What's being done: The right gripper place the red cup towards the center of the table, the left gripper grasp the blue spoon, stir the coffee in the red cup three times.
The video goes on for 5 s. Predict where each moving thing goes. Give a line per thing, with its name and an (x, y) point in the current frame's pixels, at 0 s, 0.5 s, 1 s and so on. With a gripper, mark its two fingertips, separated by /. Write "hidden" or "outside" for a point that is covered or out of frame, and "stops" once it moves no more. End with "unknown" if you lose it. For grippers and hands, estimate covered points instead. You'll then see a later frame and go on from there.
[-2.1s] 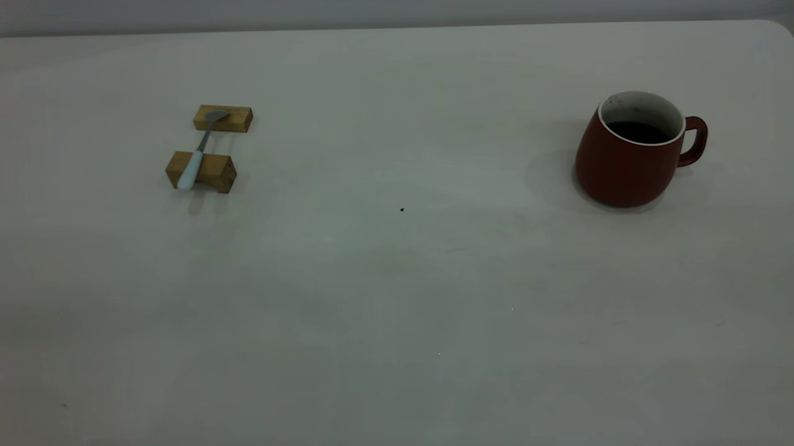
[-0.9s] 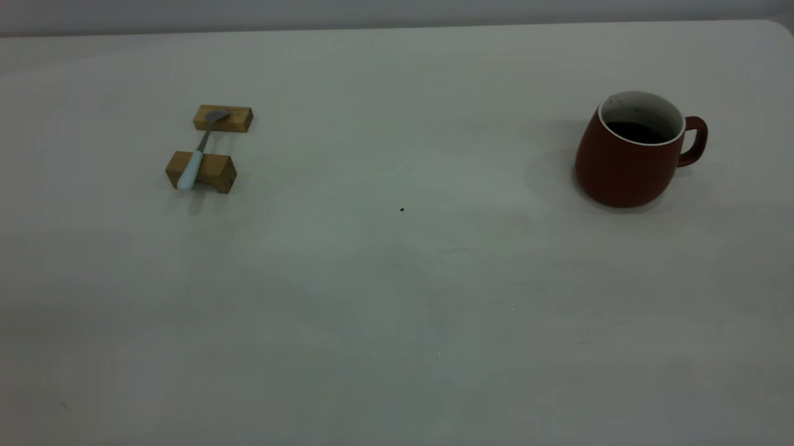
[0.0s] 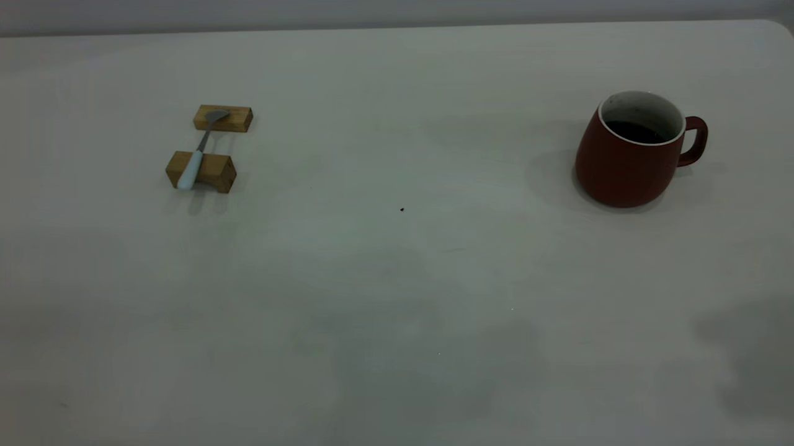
red cup: (634, 149) (634, 149) (634, 149) (634, 149) (614, 145) (576, 148) (518, 154) (454, 162) (436, 163) stops
robot's right gripper: outside outside (722, 113)/(726, 75) (701, 146)/(692, 109) (672, 152)/(663, 124) (647, 151)/(645, 140) (549, 171)/(549, 160) (491, 162)/(492, 150) (479, 162)/(481, 149) (532, 144)/(544, 96) outside

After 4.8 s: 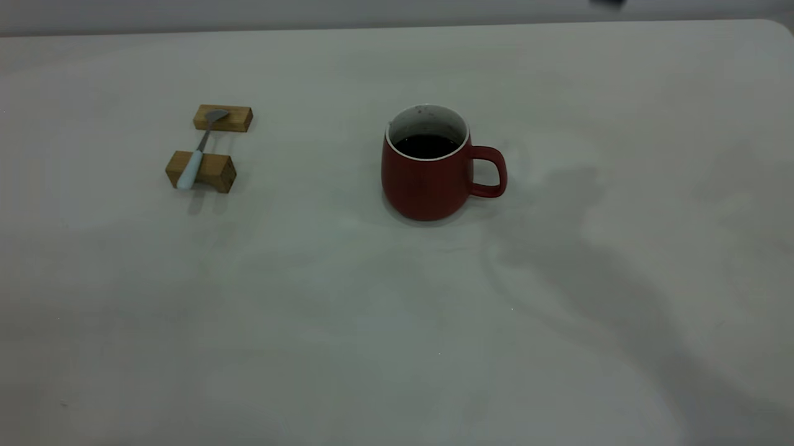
robot's left gripper: outside outside outside outside outside outside outside outside outside/(48, 77) (121, 152)/(179, 156) (158, 182)/(209, 187)

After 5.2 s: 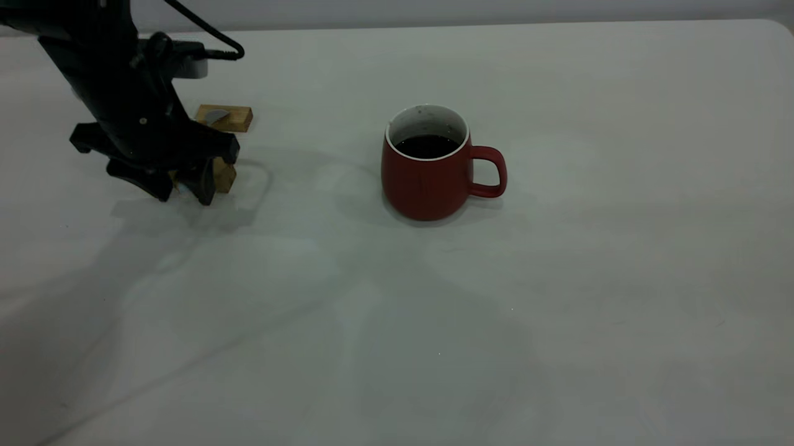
blue-handled spoon: (201, 150) (280, 111) (359, 71) (424, 48) (434, 88) (434, 121) (431, 131) (452, 121) (448, 118) (426, 124) (414, 132)
robot's left gripper: (167, 194)/(209, 198) (180, 156)/(196, 155) outside outside (458, 70)/(457, 59) (479, 72)/(477, 62) (455, 85)/(455, 73) (472, 94)/(472, 84) (456, 62)/(456, 49) (449, 85)/(449, 75) (430, 74)/(430, 61)

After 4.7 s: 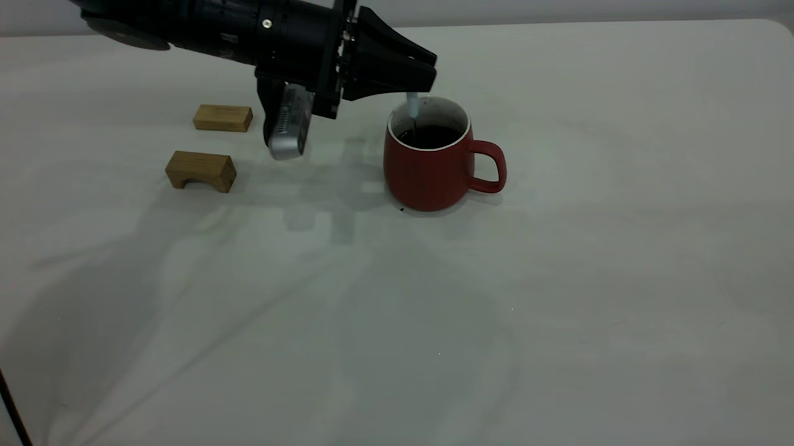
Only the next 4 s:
robot's left gripper: (433, 80)/(433, 69) (440, 74)/(440, 61) (443, 90)/(446, 62) (398, 67)/(427, 21) outside outside outside outside outside

